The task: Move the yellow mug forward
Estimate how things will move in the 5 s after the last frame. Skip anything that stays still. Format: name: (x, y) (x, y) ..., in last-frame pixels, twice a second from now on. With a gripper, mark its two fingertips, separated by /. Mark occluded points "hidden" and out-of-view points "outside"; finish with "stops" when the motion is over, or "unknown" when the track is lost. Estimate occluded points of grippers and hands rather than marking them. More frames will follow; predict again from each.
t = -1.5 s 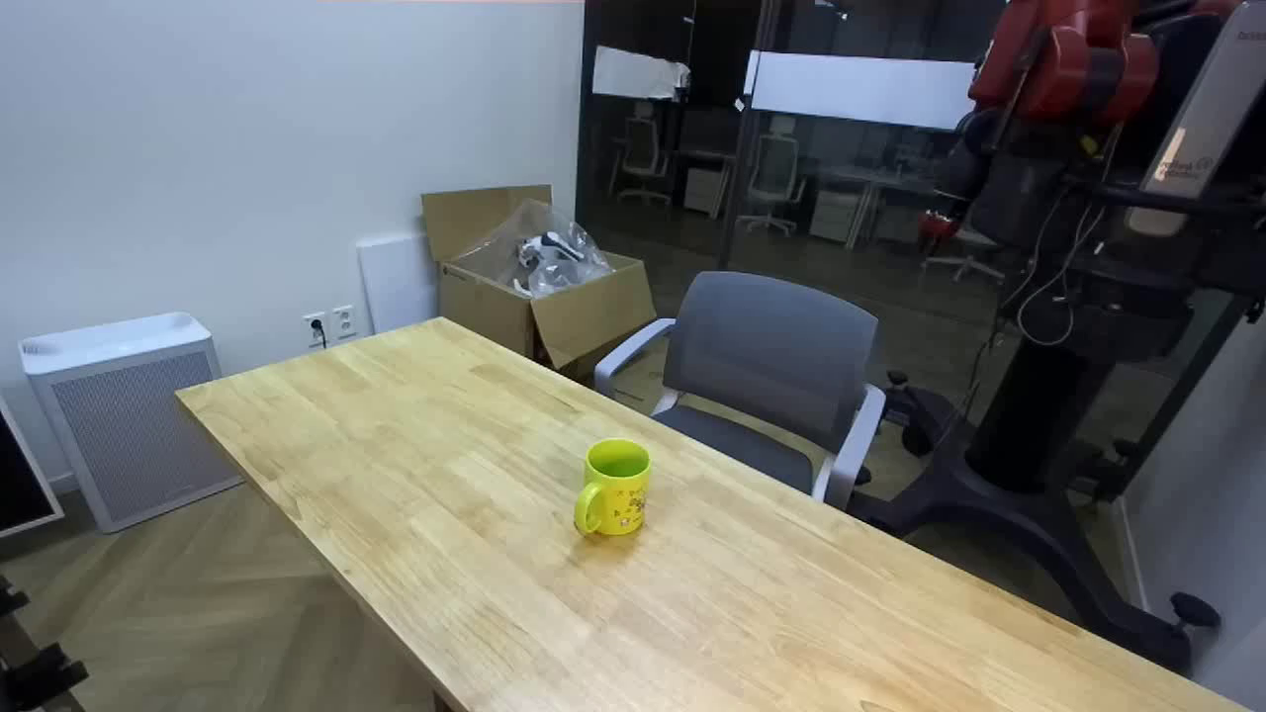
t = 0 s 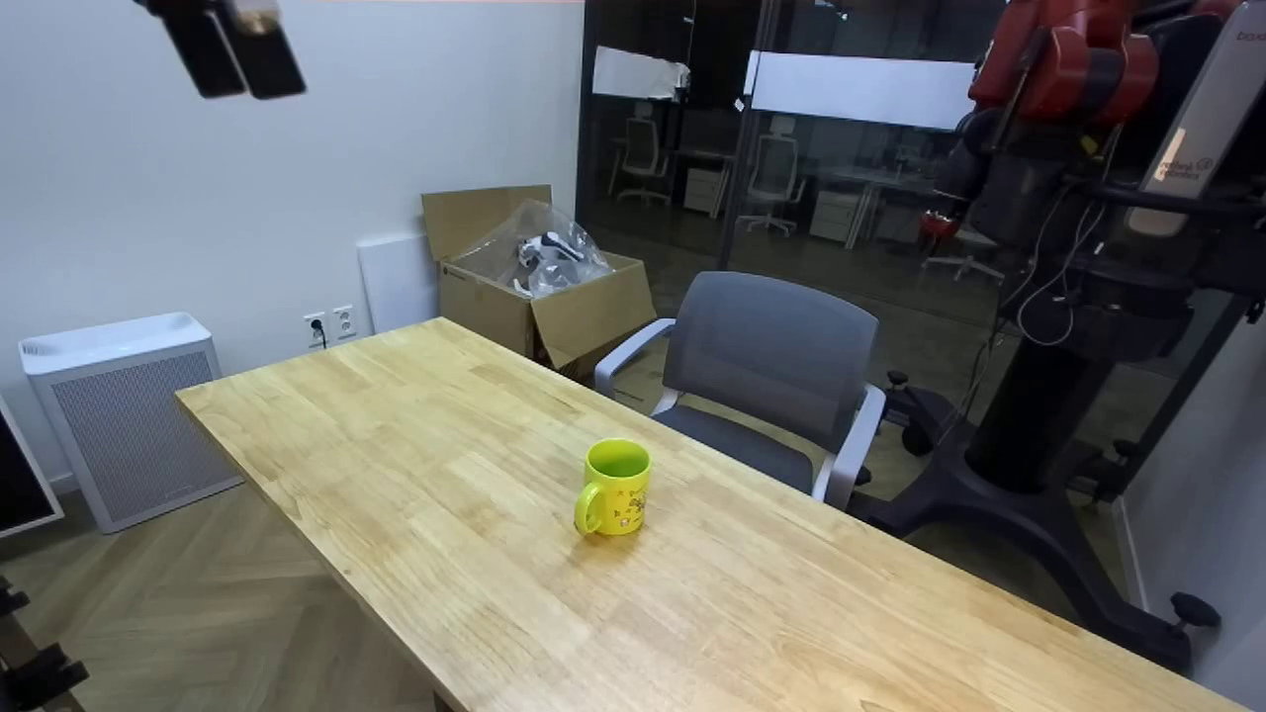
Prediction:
gripper: (280, 88)/(227, 88) (492, 225)/(410, 229) (517, 234)/(413, 238) (623, 319)/(500, 325) (646, 334)/(535, 330) (684, 415)/(602, 386) (693, 460)/(622, 433) (685, 479)/(614, 455) (690, 500)/(622, 479) (704, 492)/(637, 474) (700, 487)/(635, 470)

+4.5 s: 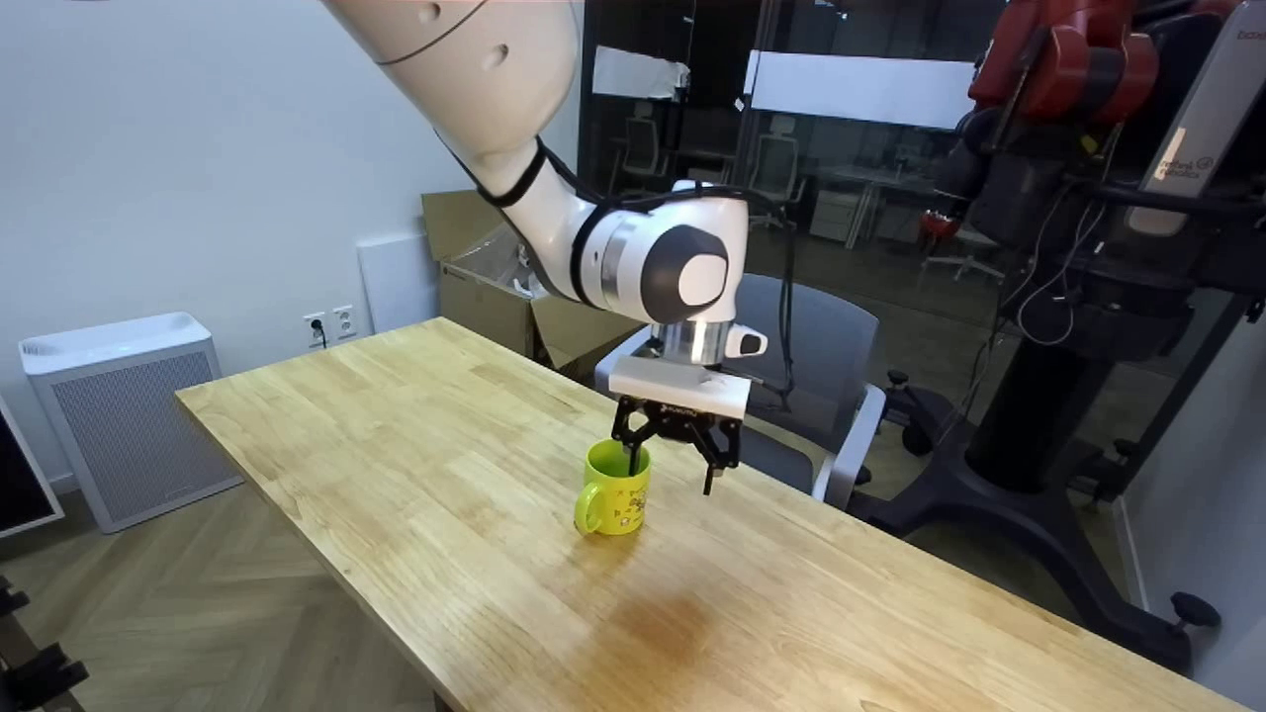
yellow mug: (615, 487) (615, 487) (615, 487) (601, 478) (594, 477) (582, 483) (525, 496) (471, 510) (435, 525) (447, 526) (451, 526)
gripper: (705, 491)/(638, 474) (699, 487)/(634, 470) (678, 486)/(640, 477) (637, 477)/(630, 475) (632, 477)/(625, 475) (619, 482)/(612, 480) (562, 495)/(555, 493) (496, 512)/(490, 509) (463, 531)/(458, 526) (473, 536)/(466, 529) (508, 531)/(475, 497)

